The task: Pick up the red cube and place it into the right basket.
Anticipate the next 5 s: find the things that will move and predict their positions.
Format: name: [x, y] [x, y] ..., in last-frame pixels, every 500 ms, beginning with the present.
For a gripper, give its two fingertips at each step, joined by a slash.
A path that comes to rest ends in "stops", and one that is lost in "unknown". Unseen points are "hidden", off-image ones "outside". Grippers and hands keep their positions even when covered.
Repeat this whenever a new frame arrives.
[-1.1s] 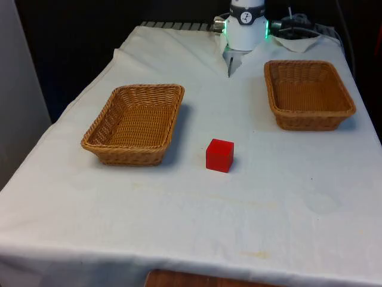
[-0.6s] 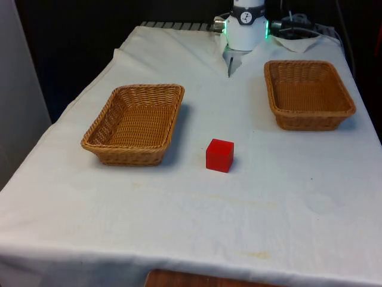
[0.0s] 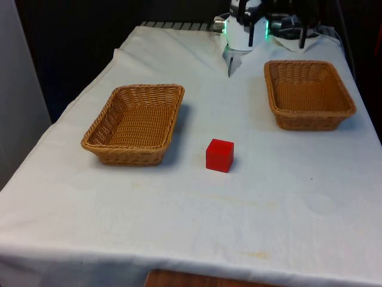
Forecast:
red cube: [220, 155] [220, 155] [220, 155] [220, 155] [220, 155] [220, 155] [220, 155] [220, 155] [220, 155] [220, 155] [218, 137]
black two-finger gripper: [250, 46]/[301, 48] [263, 74]/[314, 77] [271, 89]/[322, 92] [275, 114]/[325, 118] [249, 129]/[297, 133] [229, 138]/[276, 141] [213, 142]/[257, 145] [210, 146]/[249, 150] [208, 151]/[241, 156] [205, 156]/[232, 161] [204, 138]/[231, 142]

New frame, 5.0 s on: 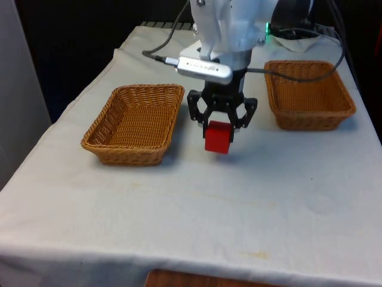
red cube: [218, 137] [218, 113] [215, 100] [193, 102] [171, 104] [149, 106] [130, 115] [130, 126] [131, 130] stops
black two-finger gripper: [204, 138]/[231, 142] [204, 114]/[232, 117] [201, 102]/[229, 103] [179, 104]/[207, 105] [157, 106]/[184, 108] [135, 108]/[162, 110] [116, 117]/[143, 118] [116, 126]/[143, 128] [108, 121]/[149, 122] [104, 107]/[146, 109] [106, 91]/[150, 93]

